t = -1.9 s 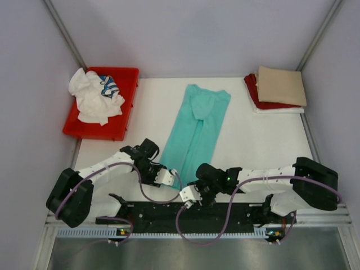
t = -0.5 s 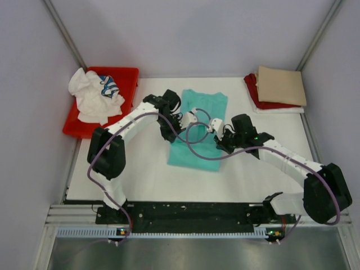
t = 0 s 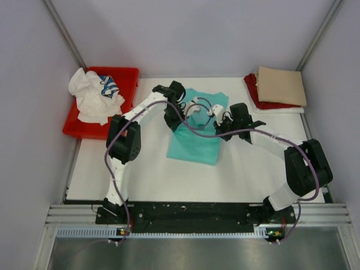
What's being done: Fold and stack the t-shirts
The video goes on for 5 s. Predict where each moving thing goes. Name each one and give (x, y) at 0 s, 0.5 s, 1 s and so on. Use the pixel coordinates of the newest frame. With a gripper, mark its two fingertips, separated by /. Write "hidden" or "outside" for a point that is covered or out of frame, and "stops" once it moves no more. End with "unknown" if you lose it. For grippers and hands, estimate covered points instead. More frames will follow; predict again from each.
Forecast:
teal t-shirt: (197, 128) (198, 125) (199, 123) (199, 123) (199, 123) (200, 122) (197, 132) (192, 155) (192, 160) (193, 154) (189, 148)
robot's left gripper: (175, 131)/(175, 131) (174, 126)/(174, 126) (175, 106)/(179, 111) (173, 131)/(175, 137) (173, 145)/(173, 152) (173, 147)/(172, 153) (168, 157)/(168, 157) (157, 175)/(157, 175) (168, 143)/(168, 143) (176, 134)/(176, 134) (171, 125)/(173, 128)
robot's right gripper: (217, 134)/(217, 134) (216, 128)/(217, 128) (222, 123)/(228, 118) (214, 150)/(216, 140) (215, 161)/(215, 153) (214, 158)/(214, 157) (214, 161)/(214, 161) (211, 184)/(211, 183) (220, 156)/(220, 156) (222, 146)/(222, 145) (222, 136)/(225, 134)

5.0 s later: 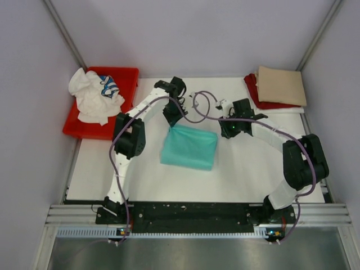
teal t-shirt: (189, 147) (189, 147) (191, 148) (192, 149) (193, 147) (194, 143) (194, 142) (193, 141) (194, 141) (200, 136) (219, 120)
robot's left gripper: (170, 124)/(172, 127) (170, 129)/(170, 129) (168, 160)/(168, 160) (177, 136)/(178, 137) (176, 131)/(177, 131) (167, 122)/(169, 122) (169, 135)/(175, 137) (173, 138)/(173, 138) (169, 136)/(178, 135) (151, 120)/(164, 124) (147, 118)/(161, 123)
robot's right gripper: (223, 134)/(226, 132) (200, 146)/(200, 145) (206, 167)/(207, 167) (205, 133)/(205, 133) (207, 131)/(207, 131) (211, 126)/(213, 126) (210, 131)/(221, 133) (205, 130)/(211, 131) (207, 132)/(208, 132) (214, 126)/(215, 126) (231, 107)/(231, 107)

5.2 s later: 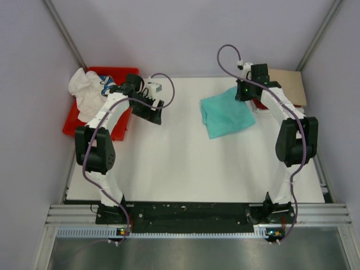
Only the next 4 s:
teal t-shirt: (227, 114) (243, 100) (254, 92) (265, 85) (274, 81) (276, 85) stops
robot's left gripper: (147, 117)/(161, 123) (145, 118)/(159, 124) (144, 117)/(158, 124) (143, 117)/(157, 124) (142, 117)/(156, 124) (139, 116)/(153, 124) (138, 117)/(152, 125) (133, 129)/(148, 138) (131, 134)/(148, 140)
robot's right gripper: (237, 98)/(237, 98) (251, 82)/(252, 82) (267, 68)/(267, 67) (276, 63)/(276, 63) (291, 61)/(291, 61) (290, 69)/(303, 62) (284, 57)/(306, 48) (239, 104)/(258, 96) (241, 141)/(260, 138)

